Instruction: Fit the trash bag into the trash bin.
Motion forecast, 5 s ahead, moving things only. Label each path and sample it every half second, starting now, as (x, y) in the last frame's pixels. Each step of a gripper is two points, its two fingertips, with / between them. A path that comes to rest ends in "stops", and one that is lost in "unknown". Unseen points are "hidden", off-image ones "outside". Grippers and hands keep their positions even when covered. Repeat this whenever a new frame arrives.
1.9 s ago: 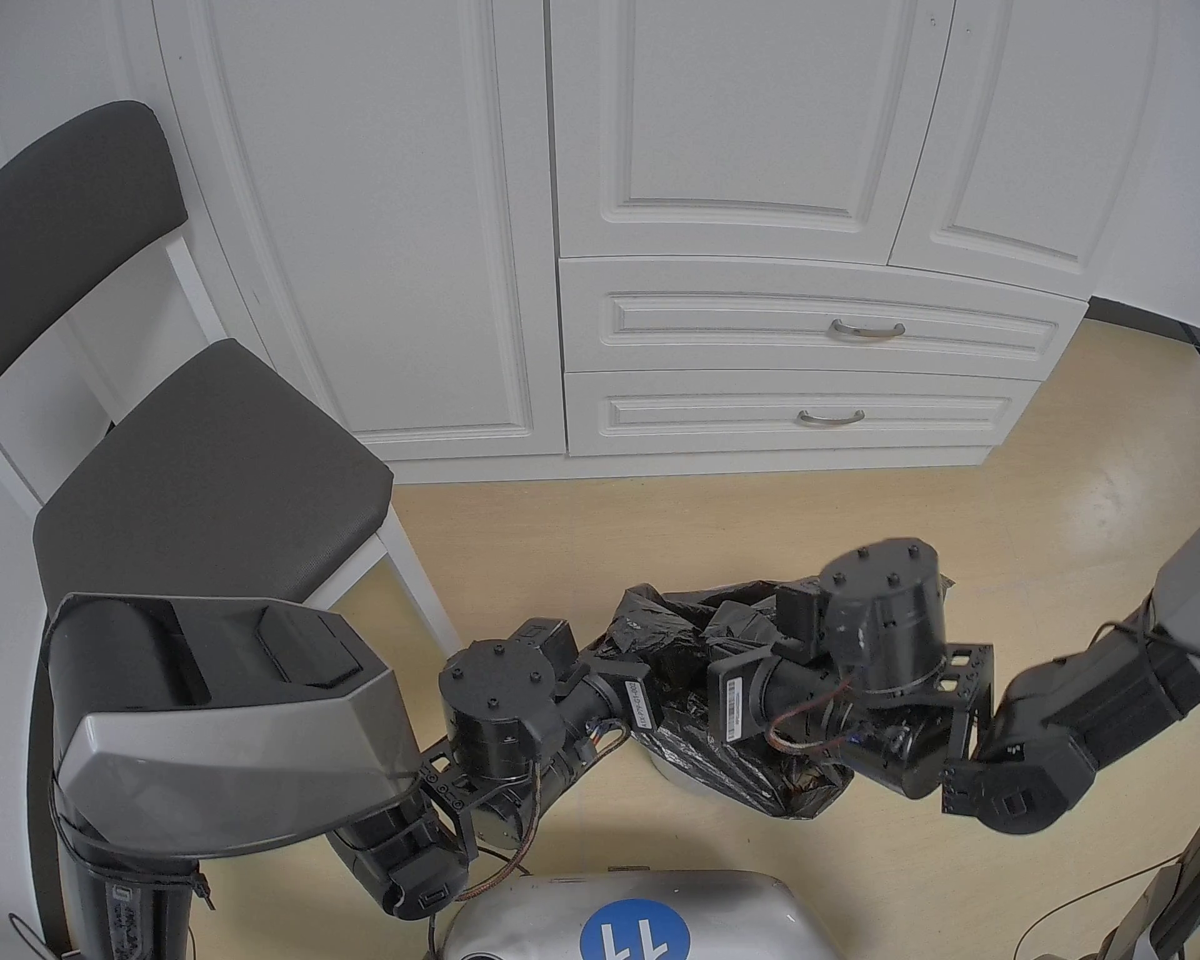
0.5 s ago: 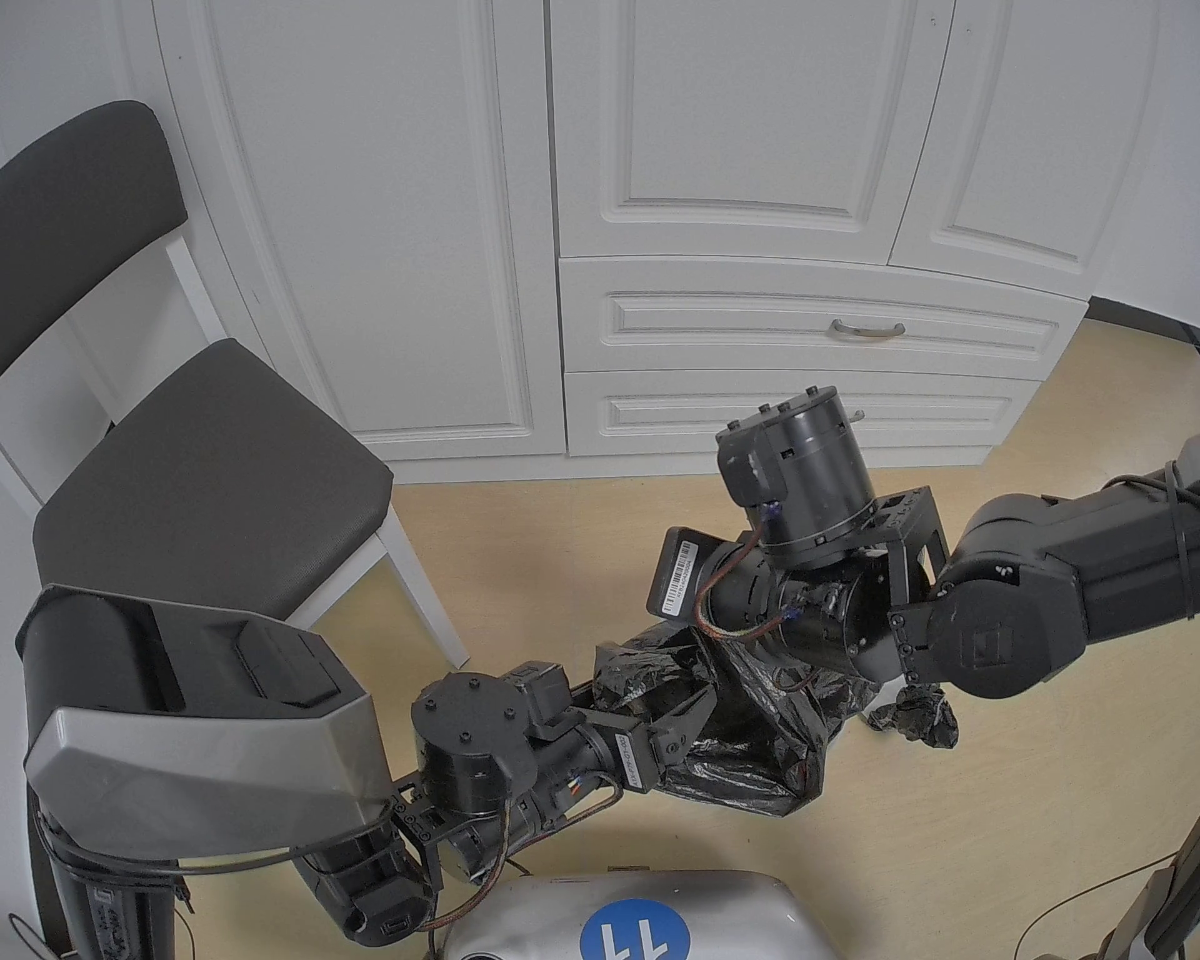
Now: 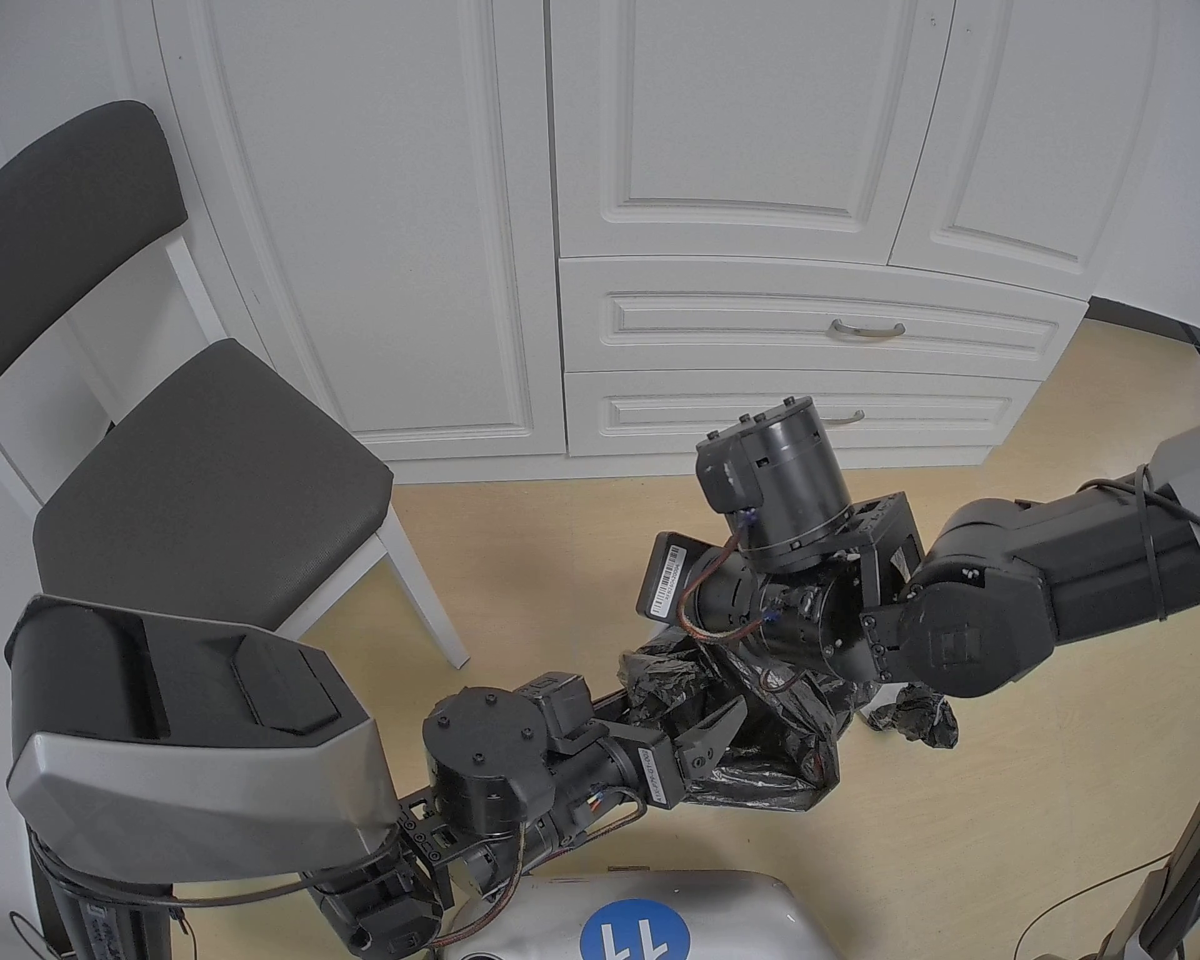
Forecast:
black plastic trash bag: (759, 684) (769, 656) (772, 648) (769, 645) (766, 657) (762, 665) (752, 657) (741, 649) (724, 662) (700, 688) (690, 706)
robot's left gripper: (637, 696)/(737, 707) (657, 659)/(755, 651) (688, 645)/(719, 640) (701, 645)/(706, 645) (696, 656)/(702, 656) (673, 656)/(679, 657) (632, 670)/(638, 671) (613, 647)/(619, 648) (614, 646)/(620, 647) (617, 650)/(623, 651) (633, 649)/(639, 649)
robot's right gripper: (668, 584)/(674, 586) (649, 604)/(654, 605) (644, 609)/(650, 610) (638, 601)/(670, 609) (691, 514)/(808, 543) (813, 522)/(917, 520) (921, 530)/(925, 529) (931, 584)/(935, 582) (855, 597)/(859, 596) (742, 706)/(747, 705) (713, 733)/(717, 733)

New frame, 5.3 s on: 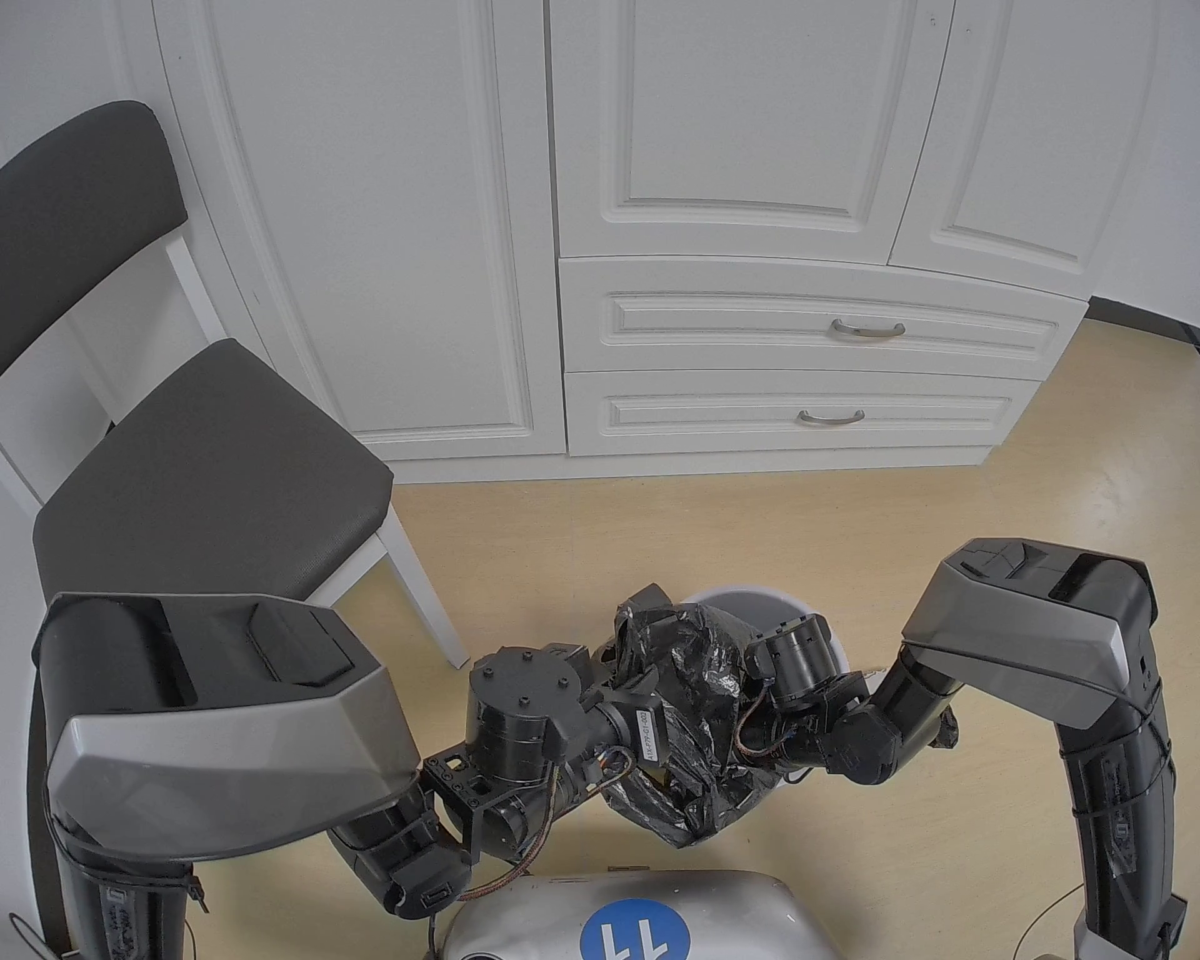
black plastic trash bag: (690, 713) (692, 714) (720, 710) (724, 706) (718, 708) (705, 722) (715, 715) (719, 678) (714, 662) (722, 680) (732, 681)
robot's left gripper: (646, 675)/(651, 676) (649, 677)/(655, 677) (655, 675)/(660, 675) (651, 674)/(657, 674) (645, 672)/(651, 672) (660, 684)/(666, 684) (663, 687)/(668, 688) (658, 624)/(664, 624) (660, 575)/(666, 574) (700, 624)/(705, 623) (710, 636)/(783, 626)
robot's right gripper: (709, 735)/(713, 735) (708, 739)/(712, 739) (747, 707)/(751, 706) (797, 687)/(801, 685) (770, 708)/(774, 707) (719, 735)/(723, 735) (771, 698)/(775, 697) (841, 629)/(845, 628) (907, 580)/(911, 579) (945, 554)/(948, 553) (951, 548)/(955, 547)

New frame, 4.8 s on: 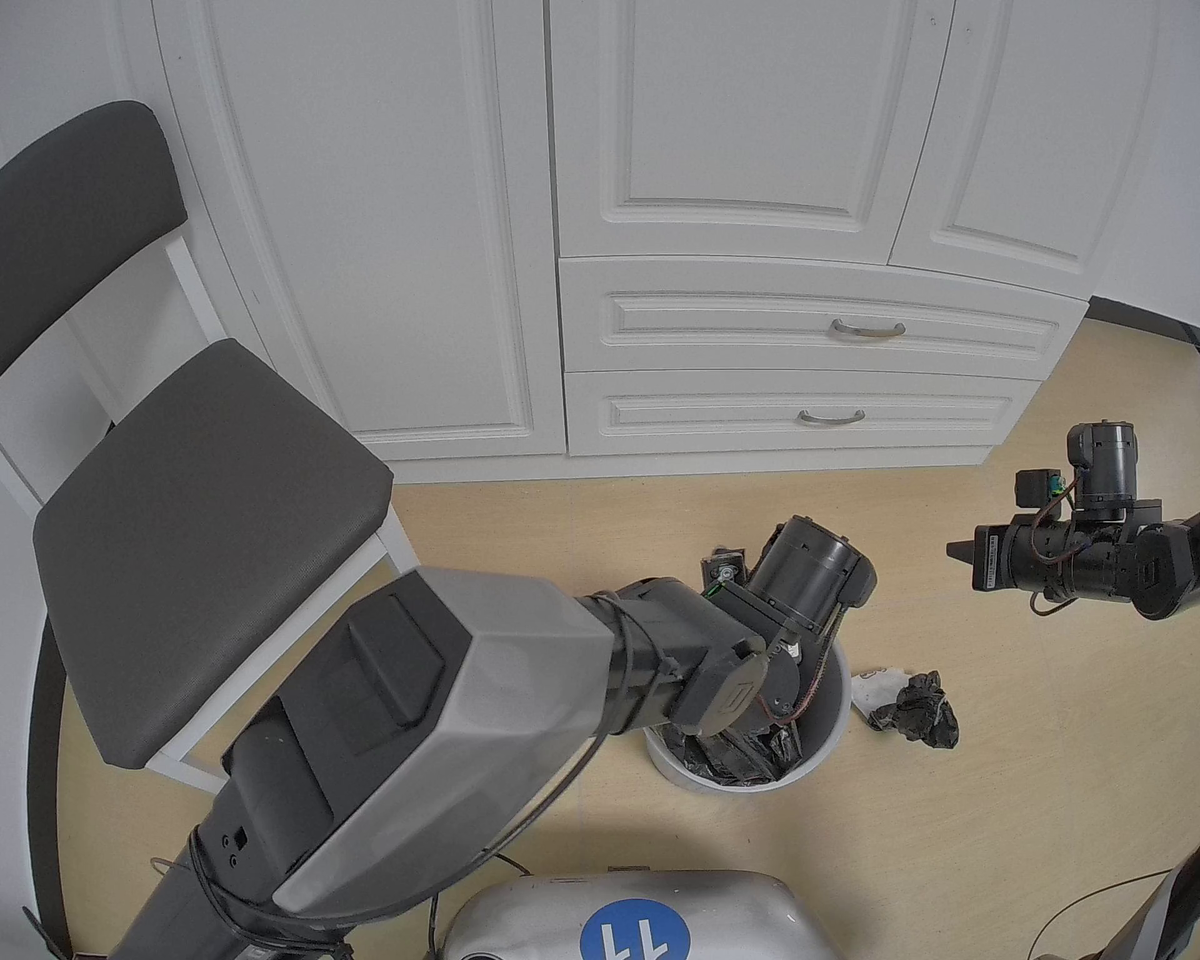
black plastic trash bag: (729, 684) (735, 677) (728, 676) (721, 675) (720, 675) (721, 675) (727, 675) (744, 679) (756, 688) stops
robot's left gripper: (714, 627)/(723, 625) (715, 641)/(823, 628) (625, 611)/(747, 608) (500, 644)/(609, 647) (492, 662)/(595, 664) (489, 669)/(591, 672) (497, 665)/(598, 668) (572, 647)/(668, 653) (616, 657)/(704, 669) (594, 640)/(685, 649) (522, 628)/(629, 651)
robot's right gripper: (949, 550)/(952, 550) (956, 550)/(959, 550) (927, 590)/(930, 589) (858, 651)/(861, 649) (780, 662)/(845, 625) (758, 677)/(829, 639) (785, 654)/(789, 653) (805, 656)/(809, 654) (813, 652)/(817, 650) (807, 659)/(811, 657) (820, 660)/(825, 657)

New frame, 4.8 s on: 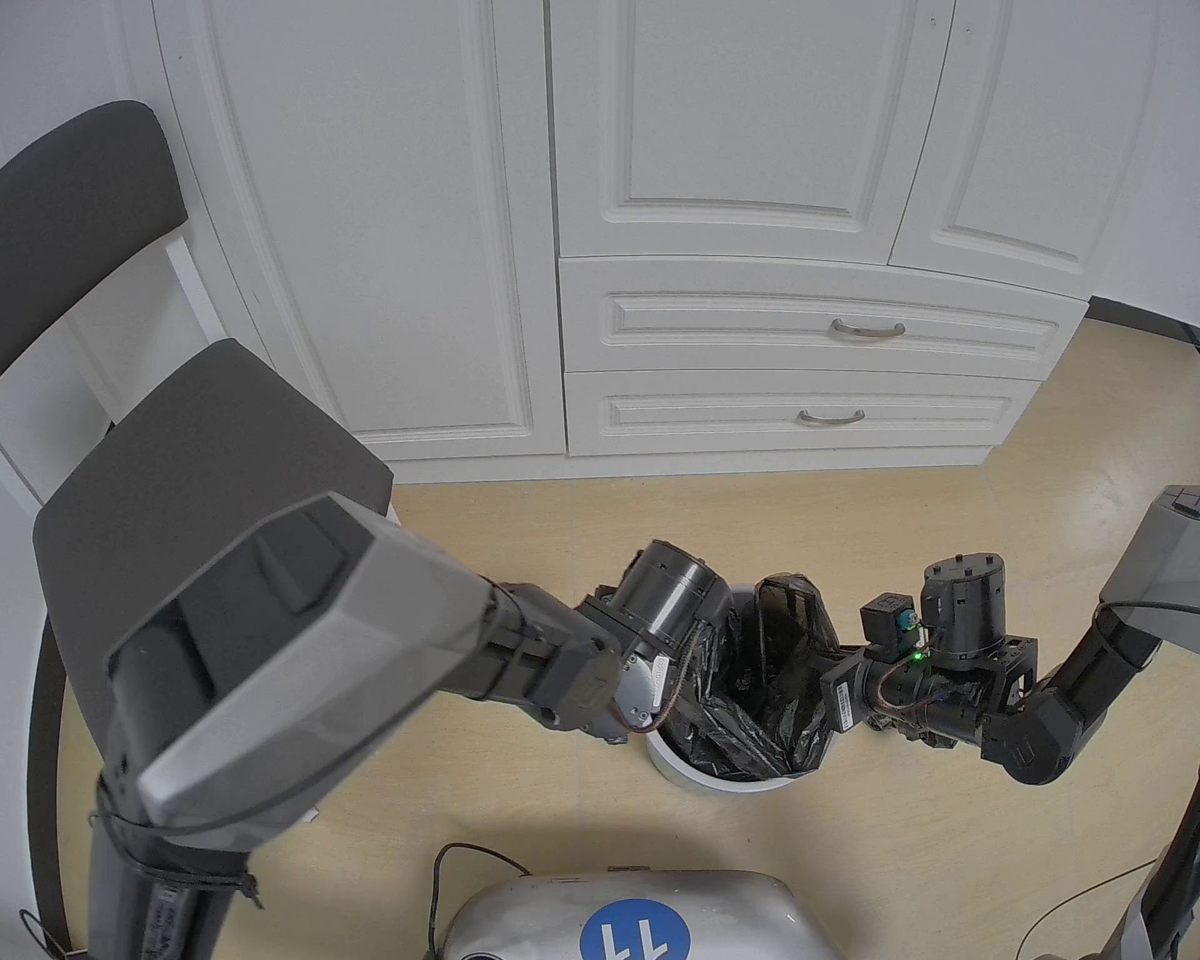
black plastic trash bag: (748, 688) (748, 692) (750, 690) (752, 690) (772, 697) (772, 703) (759, 722) (756, 729) stops
robot's left gripper: (542, 657)/(641, 676) (565, 612)/(676, 641) (622, 642)/(721, 675) (662, 642)/(671, 644) (671, 620)/(676, 620) (692, 609)/(697, 608) (631, 708)/(637, 708) (633, 741)/(638, 741) (629, 744)/(634, 744) (627, 740)/(633, 740) (626, 732)/(632, 733)
robot's right gripper: (814, 656)/(819, 654) (820, 663)/(824, 660) (824, 660)/(827, 657) (837, 662)/(841, 659) (893, 723)/(897, 720) (888, 733)/(892, 730) (881, 759)/(885, 755) (878, 800)/(882, 797) (856, 814)/(928, 743) (864, 746)/(912, 642) (838, 761)/(855, 657)

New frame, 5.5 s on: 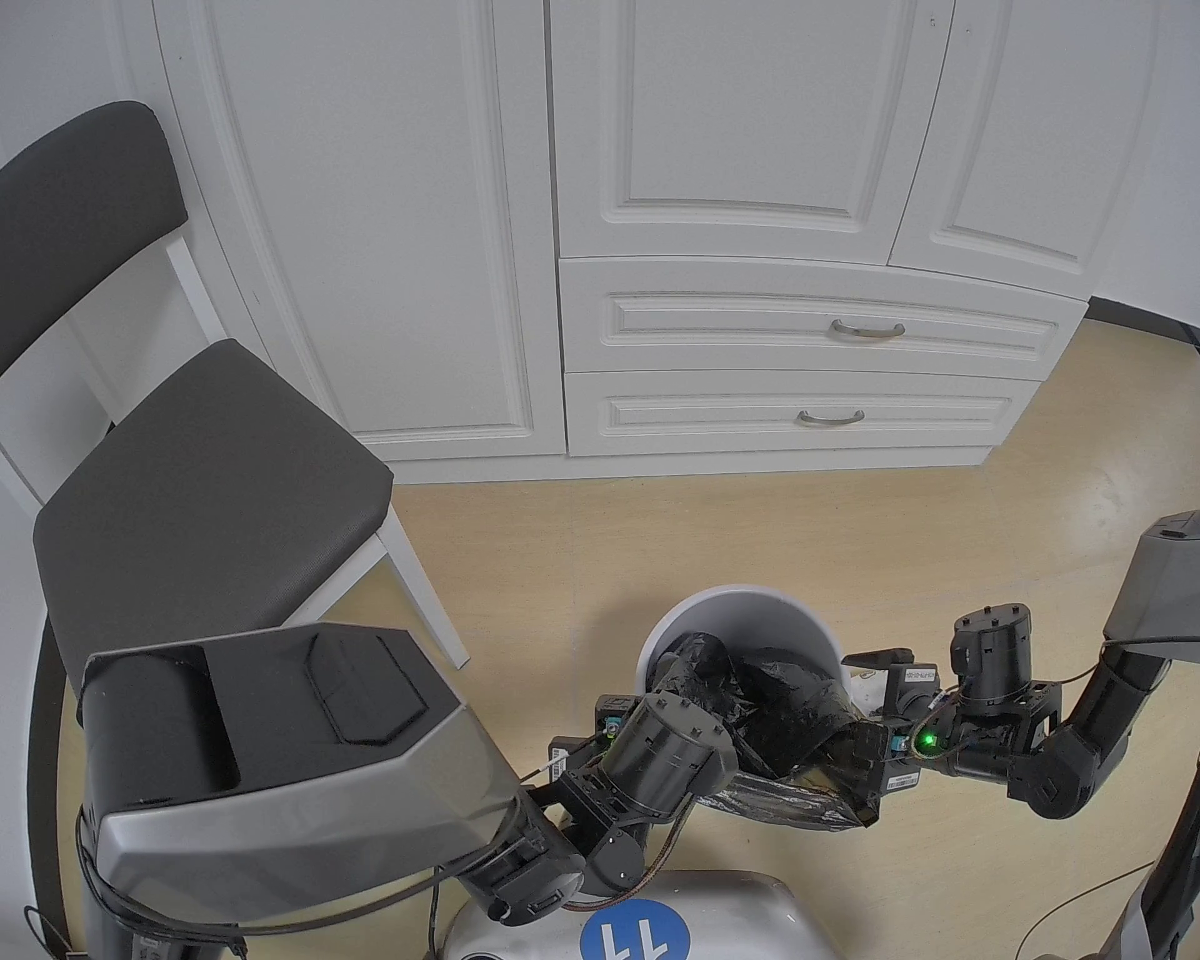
black plastic trash bag: (757, 735) (760, 734) (766, 731) (759, 739) (755, 734) (762, 728) (769, 733) (777, 738) (778, 734) (780, 725) (785, 706)
robot's left gripper: (629, 736)/(635, 736) (628, 742)/(634, 742) (604, 743)/(610, 743) (586, 771)/(592, 772) (575, 784)/(581, 785) (571, 781)/(600, 789) (559, 770)/(658, 827) (628, 679)/(719, 743) (626, 695)/(703, 752) (680, 665)/(685, 668) (682, 649)/(687, 651)
robot's right gripper: (832, 764)/(846, 665) (842, 706)/(843, 701) (899, 684)/(901, 679) (897, 710)/(900, 707) (936, 713)/(940, 709) (956, 718)/(959, 714) (949, 739)/(952, 735) (946, 751)/(948, 746) (951, 745)/(954, 741) (951, 748)/(953, 744) (935, 686)/(939, 682)

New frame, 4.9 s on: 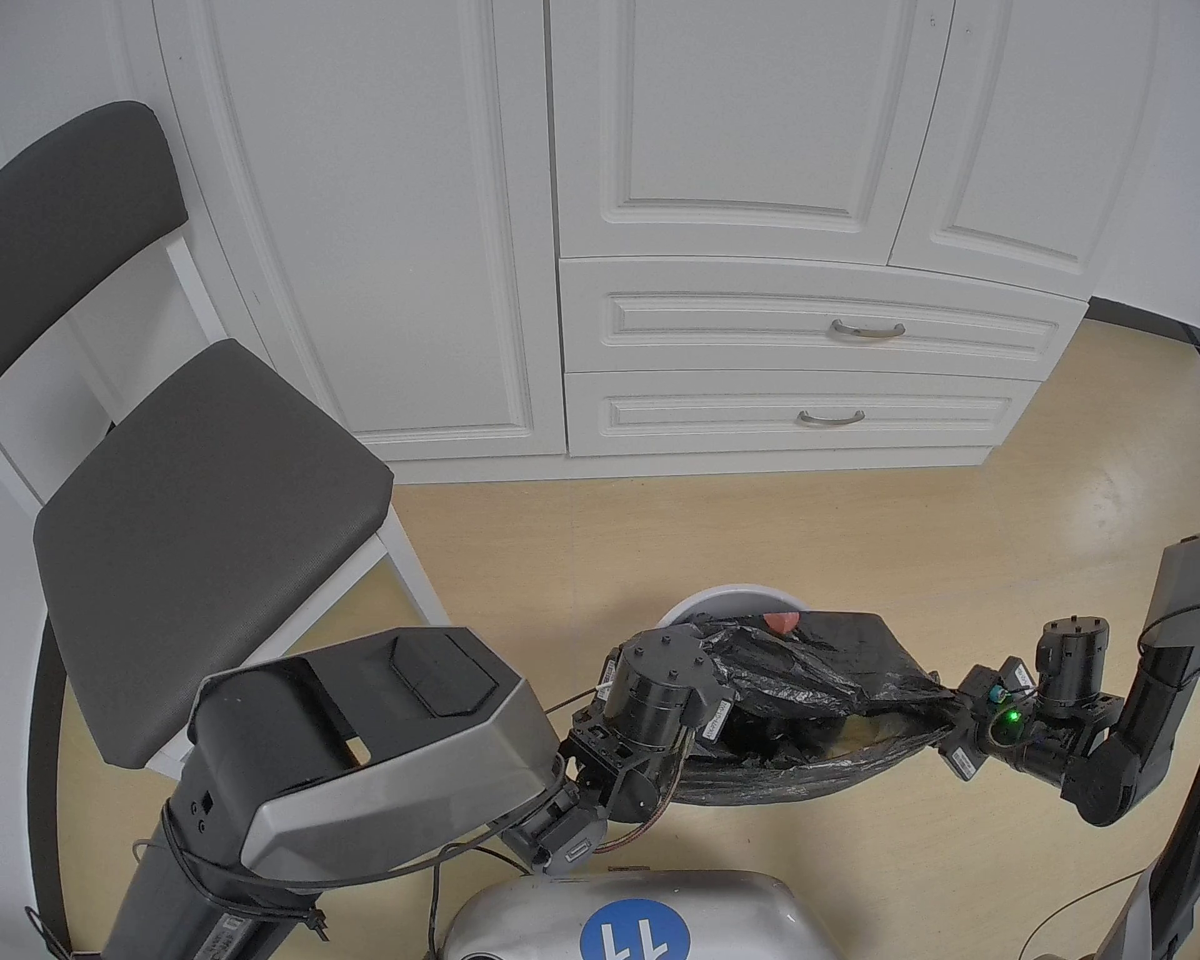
black plastic trash bag: (786, 709) (781, 693) (776, 677) (773, 667) (775, 667) (775, 668) (771, 669) (768, 670) stops
robot's left gripper: (682, 653)/(687, 655) (671, 610)/(676, 611) (673, 579)/(678, 581) (681, 554)/(686, 555) (698, 539)/(702, 539) (703, 544)/(708, 545) (705, 547)/(711, 548) (664, 533)/(753, 550) (611, 594)/(701, 623) (555, 568)/(647, 590) (544, 552)/(632, 566)
robot's right gripper: (939, 702)/(942, 698) (928, 684)/(932, 681) (916, 688)/(919, 685) (910, 681)/(913, 678) (912, 687)/(915, 684) (885, 719)/(952, 658) (884, 690)/(957, 623) (837, 683)/(910, 619) (834, 630)/(904, 577) (850, 615)/(919, 570) (828, 569)/(901, 541)

